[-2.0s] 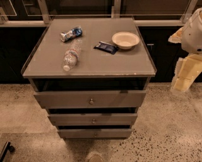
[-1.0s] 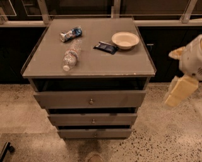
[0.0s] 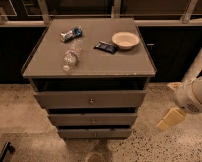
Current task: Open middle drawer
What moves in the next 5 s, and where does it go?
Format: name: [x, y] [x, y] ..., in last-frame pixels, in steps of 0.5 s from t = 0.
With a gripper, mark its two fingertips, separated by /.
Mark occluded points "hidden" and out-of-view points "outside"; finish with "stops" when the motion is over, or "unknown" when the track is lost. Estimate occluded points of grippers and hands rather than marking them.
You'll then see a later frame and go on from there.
robot gripper: [168, 85]/[160, 128] [168, 102]/[154, 138] [166, 108]/[149, 141] [162, 110]/[145, 138] [157, 115]/[147, 131] [153, 119]/[149, 125] [152, 120]/[149, 124] [147, 121]/[145, 124] [141, 121]/[139, 123] [135, 119]/[133, 121] [129, 117]/[127, 119]

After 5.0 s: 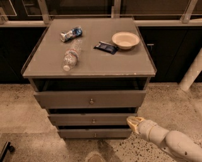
robot gripper: [129, 117]/[127, 119] [126, 119]/[124, 121] [124, 119]/[122, 121] [122, 117]/[120, 118] [122, 111]/[120, 113] [123, 107]/[121, 108] [124, 105]/[121, 107] [122, 106]/[119, 108] stops

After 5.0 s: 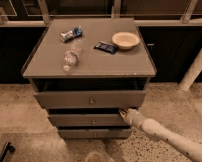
gray drawer with metal knob: [93, 109] [93, 109] [93, 109] [93, 109] [93, 109] [93, 109] [93, 109] [93, 111] [93, 115] [92, 119] [92, 121]
robot gripper: [121, 107]/[119, 109] [122, 109]/[120, 111] [123, 109]/[121, 112] [122, 108]/[121, 110] [122, 107]/[120, 109] [121, 108]/[119, 110] [118, 109]/[116, 111] [118, 110]/[116, 112] [120, 114]/[118, 116] [121, 117]/[119, 120] [122, 121]/[121, 124]

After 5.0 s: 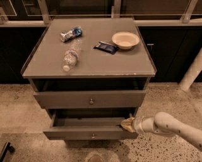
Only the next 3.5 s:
gray drawer with metal knob: [92, 121] [92, 127] [92, 129] stops
robot gripper: [122, 121]/[121, 124] [122, 128]/[120, 131] [121, 132]/[120, 135] [123, 130]/[121, 134] [130, 123]/[128, 126] [132, 124]/[130, 127] [132, 124]/[130, 127] [134, 120]/[127, 134]

